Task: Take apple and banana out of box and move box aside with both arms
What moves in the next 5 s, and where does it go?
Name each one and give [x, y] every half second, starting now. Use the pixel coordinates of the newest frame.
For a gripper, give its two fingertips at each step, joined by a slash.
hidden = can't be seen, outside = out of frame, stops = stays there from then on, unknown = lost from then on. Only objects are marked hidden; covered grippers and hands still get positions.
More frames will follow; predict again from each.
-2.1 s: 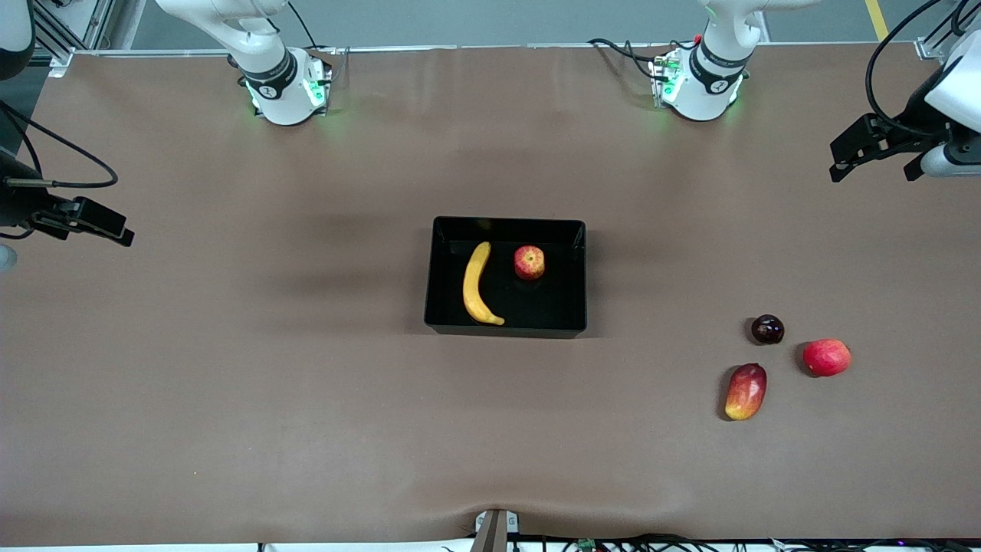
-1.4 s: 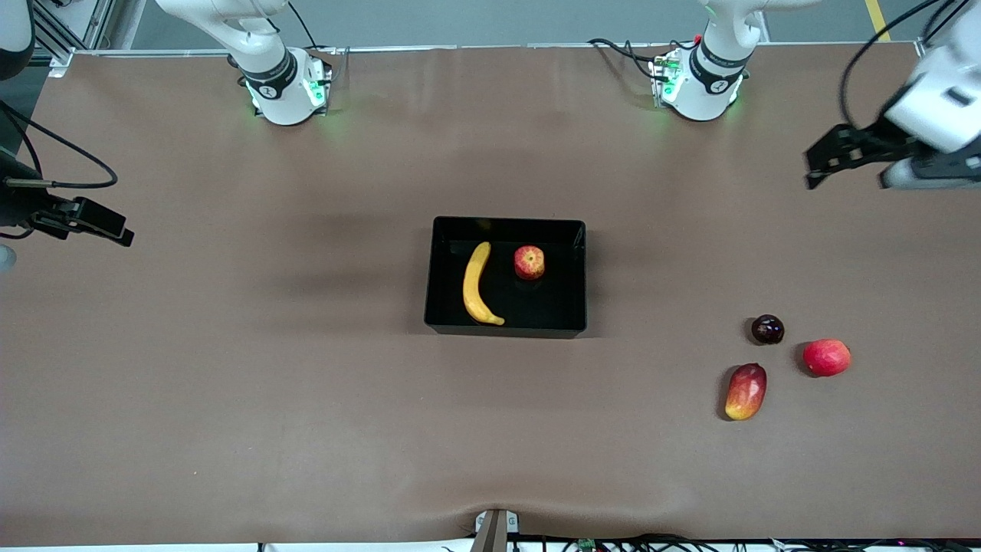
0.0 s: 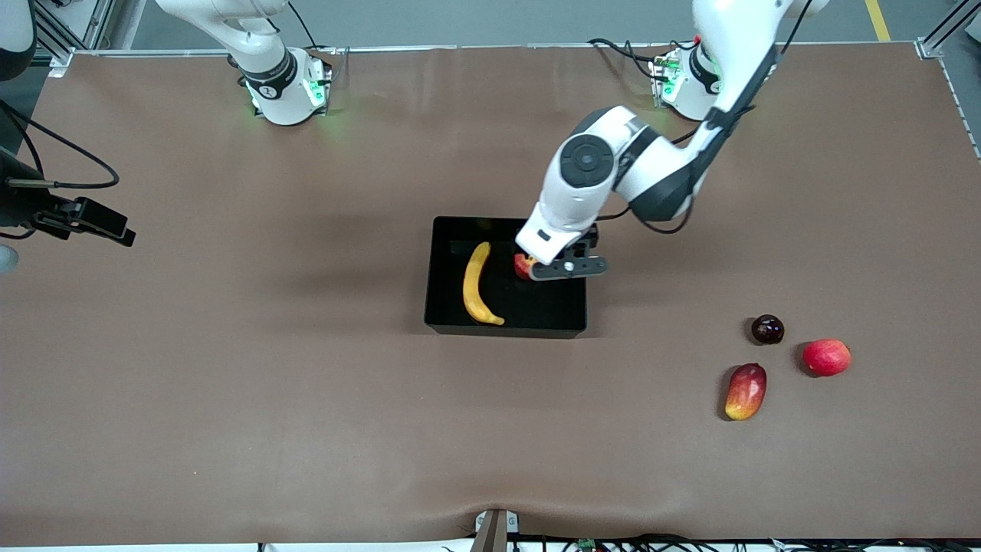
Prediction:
red-yellow apple: [529, 262] hidden hidden hidden [584, 293] [675, 325] [748, 353] [776, 381] [797, 407] [797, 419] [797, 425]
robot's left gripper: [525, 254]/[569, 251] [512, 261]/[552, 254] [510, 258]/[547, 251] [517, 267]/[545, 261] [563, 285]/[596, 276] [665, 315]/[702, 312] [744, 345]/[781, 349] [755, 368]/[789, 374] [791, 398]/[824, 406] [785, 411]/[817, 419] [786, 411]/[834, 423]

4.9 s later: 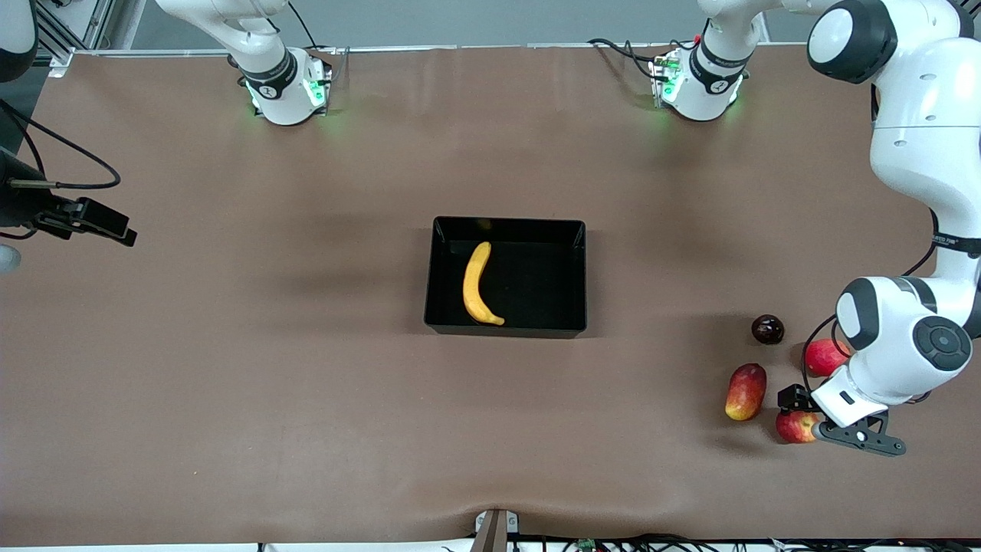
robot's left gripper: [786, 412]/[834, 424] [778, 387]/[830, 394] [675, 335]/[724, 333] [538, 284]/[585, 279] [480, 273]/[522, 274] [468, 278]/[507, 279] [477, 281]/[494, 281] [493, 286]/[494, 286] [497, 280]/[498, 280] [488, 277]/[501, 277] [456, 264]/[496, 265]
robot's right gripper: [72, 235]/[130, 241] [72, 235]/[131, 241] [72, 235]/[130, 241] [72, 235]/[131, 241] [73, 235]/[131, 241] [89, 246]/[146, 252] [115, 261]/[169, 267] [134, 262]/[181, 268] [203, 260]/[246, 261] [265, 264]/[308, 270] [245, 270]/[288, 278]

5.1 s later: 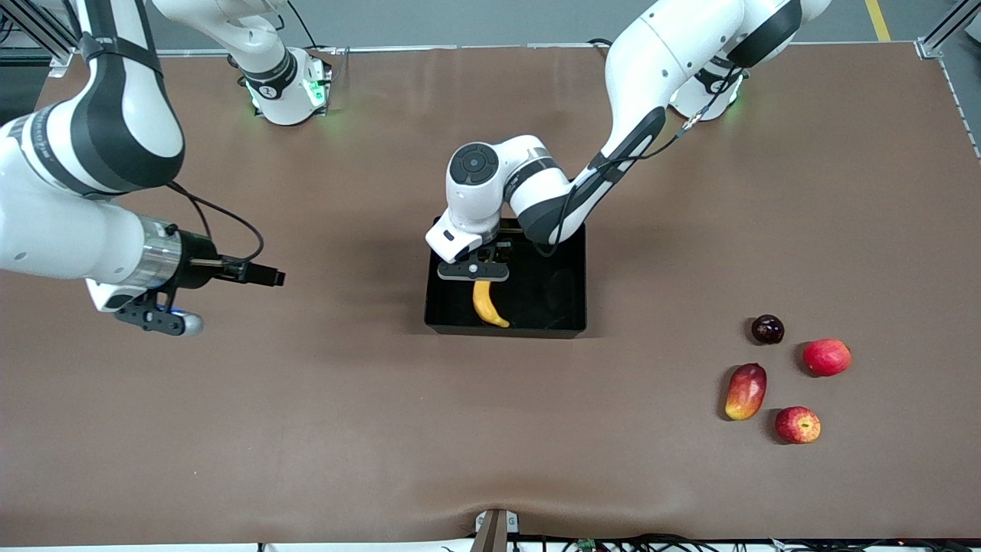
yellow banana: [484, 287] [485, 287] [487, 287] [487, 287] [487, 287] [487, 287] [487, 287] [487, 287] [495, 287] [536, 295] [581, 305]
robot's left gripper: [454, 264]/[495, 266] [453, 270]/[493, 270] [449, 271]/[489, 269] [443, 274]/[483, 271] [443, 275]/[483, 272] [457, 279]/[497, 276] [463, 279]/[503, 277] [470, 280]/[509, 278] [482, 286]/[497, 285] [479, 284]/[495, 283] [524, 287]/[542, 286]
robot's right gripper: [238, 271]/[281, 280] [228, 265]/[273, 274] [229, 261]/[273, 270] [228, 260]/[273, 269] [228, 259]/[273, 268] [229, 259]/[274, 268] [231, 258]/[276, 267] [232, 258]/[276, 267] [232, 258]/[276, 267] [232, 258]/[276, 267] [252, 260]/[297, 267]

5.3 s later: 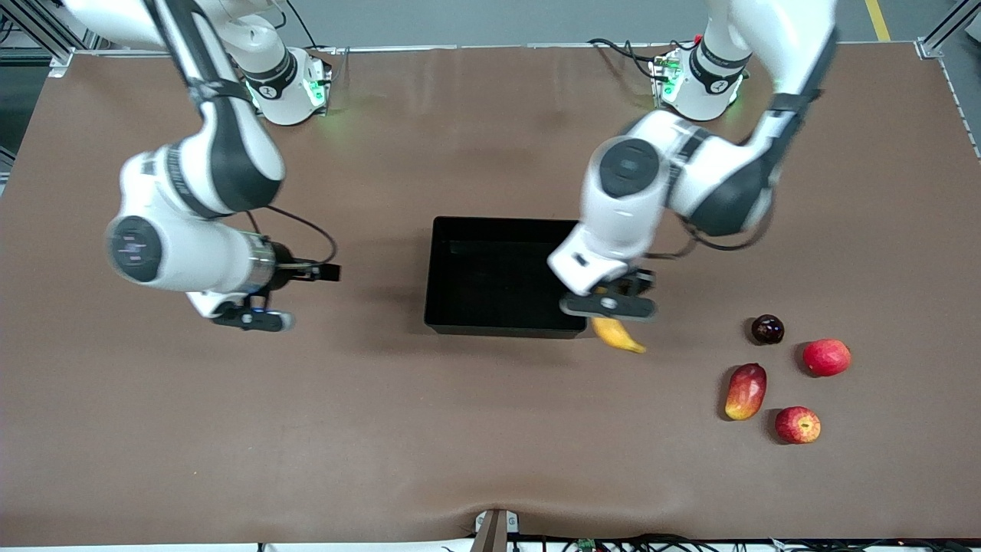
yellow banana: [607, 311] [639, 324] [671, 337] [704, 350] stops
black plastic box: [506, 278] [506, 278] [506, 278] [506, 278] [488, 282] [432, 279] [316, 275] [230, 278] [213, 278] stops
robot's left gripper: [592, 298]/[611, 300] [667, 316]/[684, 320] [682, 327]/[697, 335] [692, 335]/[706, 343] [696, 343]/[710, 351] [688, 340]/[726, 361] [727, 313]/[781, 330] [750, 282]/[810, 293] [785, 259]/[854, 268] [790, 257]/[861, 261] [797, 216]/[868, 217]
robot's right gripper: [292, 270]/[336, 275] [350, 272]/[392, 275] [403, 272]/[443, 278] [426, 274]/[439, 276] [419, 273]/[422, 273] [356, 264]/[359, 265] [228, 268]/[231, 268] [137, 273]/[139, 273] [139, 279]/[141, 279] [127, 278]/[143, 276] [19, 309]/[62, 290]

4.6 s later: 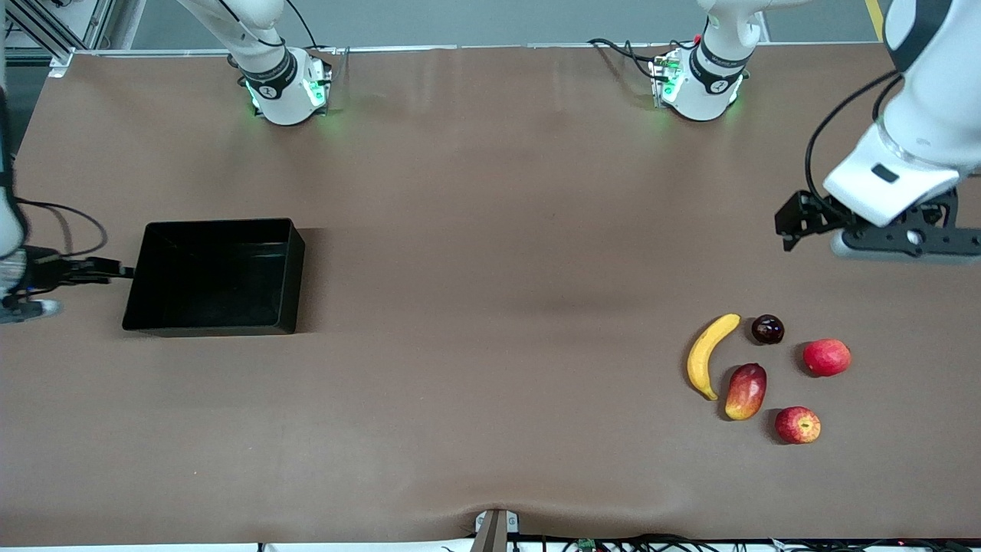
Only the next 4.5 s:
robot's left gripper: [786, 246]/[859, 250] [802, 205]/[873, 205] [814, 197]/[883, 196] [815, 187]/[885, 186] [833, 190]/[899, 187] stops
robot's right gripper: [106, 280]/[129, 275] outside/[41, 298] outside/[23, 313] outside/[55, 266] [43, 240]/[104, 234] [37, 219]/[99, 212] [25, 214]/[91, 207] [11, 205]/[80, 198] [20, 194]/[86, 193] [20, 194]/[86, 193]

